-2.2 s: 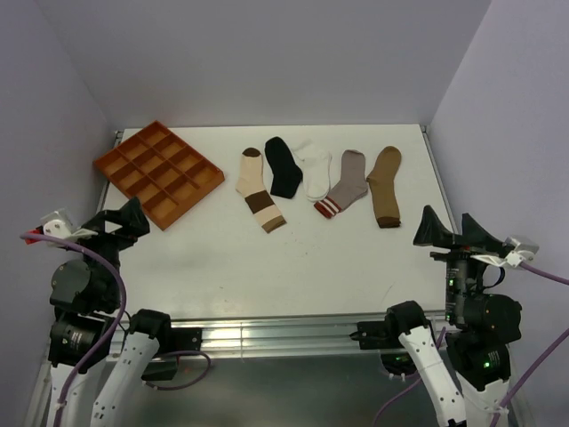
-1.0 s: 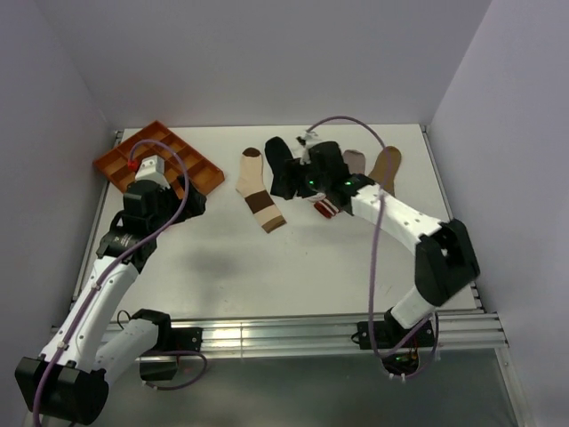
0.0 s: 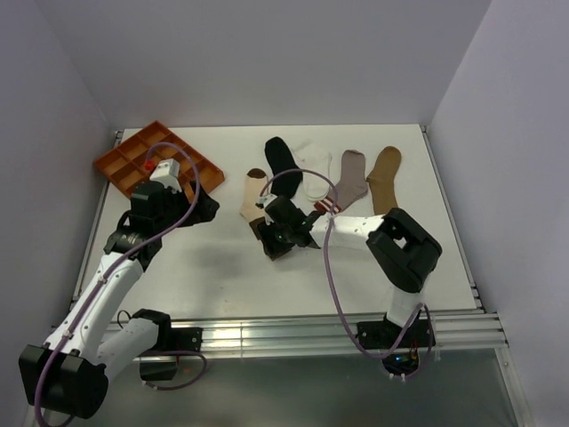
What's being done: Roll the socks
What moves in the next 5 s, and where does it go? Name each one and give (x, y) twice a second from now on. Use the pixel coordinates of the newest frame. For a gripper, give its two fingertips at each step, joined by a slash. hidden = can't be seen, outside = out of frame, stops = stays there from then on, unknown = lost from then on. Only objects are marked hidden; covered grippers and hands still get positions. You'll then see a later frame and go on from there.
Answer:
robot's left gripper: (190, 208)/(218, 204) (233, 226)/(260, 233) (269, 249)/(287, 262) (272, 259)/(283, 268) (277, 257)/(286, 267) (280, 255)/(288, 264) (285, 258)/(289, 261) (291, 260)/(291, 260) (288, 254)/(288, 254) stops
robot's right gripper: (266, 252)/(279, 244) (290, 221)/(314, 215) (346, 222)/(366, 228) (343, 223)/(362, 229) (340, 224)/(359, 230) (338, 225)/(357, 230) (338, 225)/(356, 230) (337, 227)/(353, 231) (322, 233)/(335, 235) (304, 252)/(312, 252) (294, 250)/(299, 250)

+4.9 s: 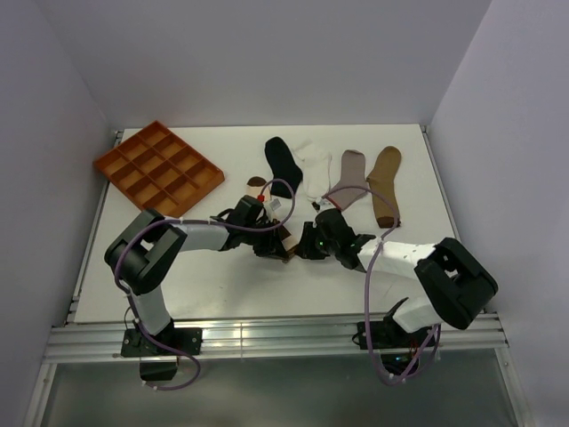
robot's left gripper: (287, 257)/(287, 257) (288, 258)/(288, 258) (288, 257)/(288, 257) (276, 249)/(285, 248) (278, 248)/(291, 252) (281, 251)/(290, 255) (285, 253)/(286, 253) (280, 251)/(282, 251) (276, 254)/(286, 257) (285, 253)/(293, 260) (282, 255)/(289, 261)

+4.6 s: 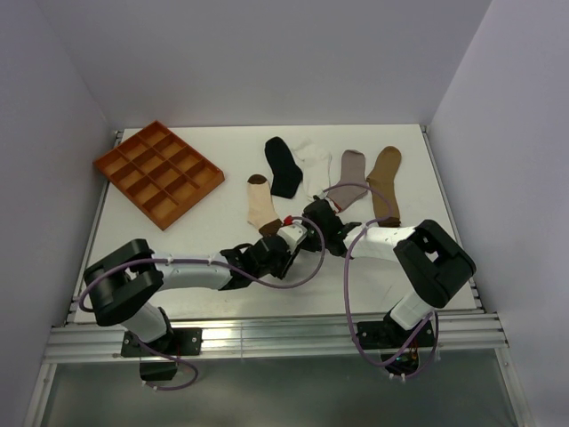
robot's right gripper: (293, 243)/(294, 243) (293, 243)/(293, 243) (293, 244)/(293, 244) (294, 244)/(294, 244) (297, 245)/(298, 245) (302, 236)/(308, 238) (301, 240)/(306, 241) (296, 244)/(298, 245) stops

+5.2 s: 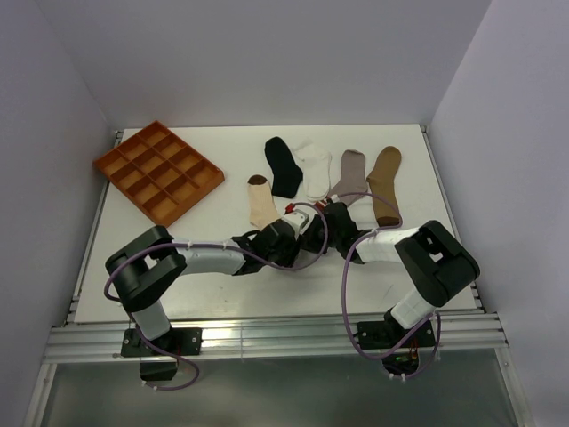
robot's right gripper: (295, 243)/(296, 243) (296, 243)/(296, 243) (297, 242)/(297, 242) (307, 220)/(308, 220) (310, 234)/(312, 234) (305, 250)/(311, 252) (300, 241)/(308, 245) (299, 247)/(305, 250) (301, 248)/(301, 248) stops

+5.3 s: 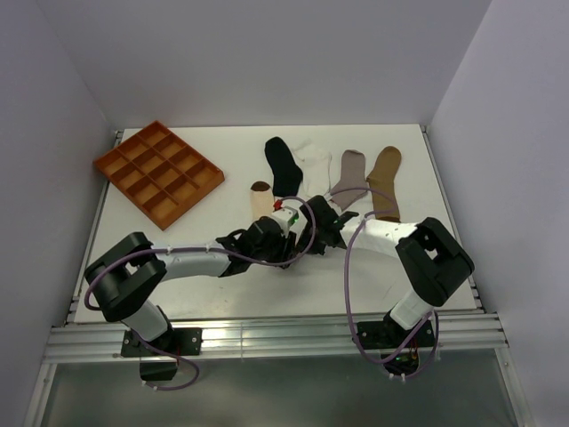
robot's right gripper: (299, 249)/(299, 249) (298, 249)/(298, 249) (299, 249)/(299, 249) (300, 243)/(304, 246) (306, 242)/(313, 247) (300, 235)/(308, 241) (303, 244)/(307, 247) (308, 248)/(309, 248) (310, 248)/(311, 249) (311, 238)/(315, 240) (298, 232)/(304, 235)

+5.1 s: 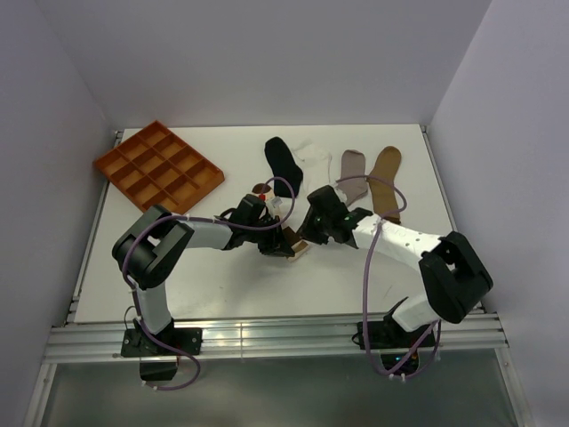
robot's left gripper: (292, 254)/(292, 254) (292, 254)/(292, 254) (292, 254)/(292, 254) (293, 254)/(293, 254) (293, 254)/(293, 254) (280, 255)/(288, 254) (276, 246)/(292, 254) (293, 251)/(305, 263) (296, 252)/(305, 262) (294, 250)/(303, 259) (291, 245)/(302, 255)
robot's right gripper: (298, 233)/(303, 236) (303, 244)/(308, 246) (304, 241)/(316, 246) (303, 246)/(311, 250) (306, 247)/(306, 247) stops

